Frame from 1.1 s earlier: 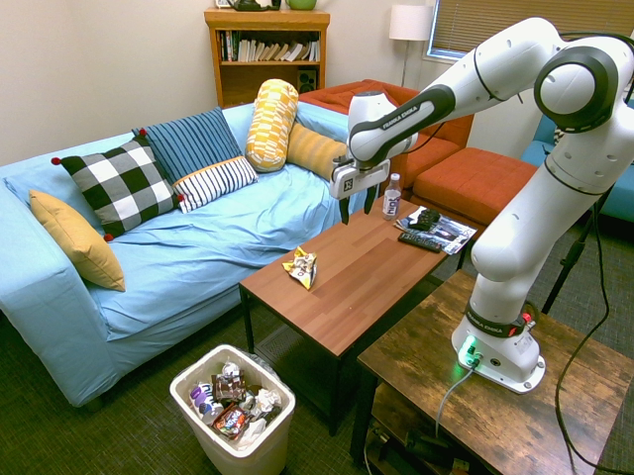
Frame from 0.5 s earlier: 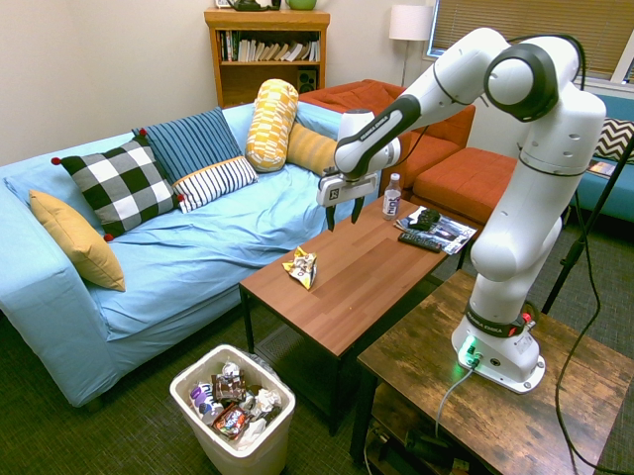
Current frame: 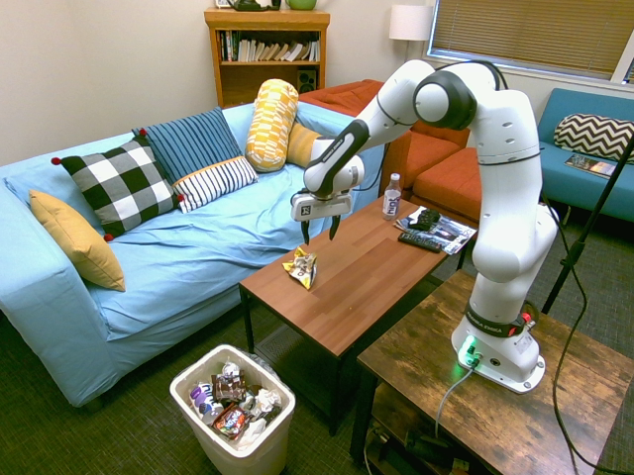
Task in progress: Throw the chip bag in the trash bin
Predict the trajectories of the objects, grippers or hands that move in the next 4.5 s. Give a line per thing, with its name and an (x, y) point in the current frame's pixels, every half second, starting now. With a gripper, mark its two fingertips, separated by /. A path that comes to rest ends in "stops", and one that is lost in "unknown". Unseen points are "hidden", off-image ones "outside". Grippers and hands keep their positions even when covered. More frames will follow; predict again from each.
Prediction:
yellow chip bag: (302, 268) (302, 268) (302, 268) (306, 266) (309, 265) (286, 261) (248, 295) (234, 343) (244, 373) (251, 394)
robot gripper: (307, 244)/(331, 239) (299, 260)/(322, 255) (299, 266)/(323, 260) (308, 262)/(323, 259) (313, 261)/(318, 259) (291, 257)/(294, 256) (250, 290)/(252, 287) (231, 329)/(232, 322) (236, 347)/(232, 330) (239, 359)/(232, 334)

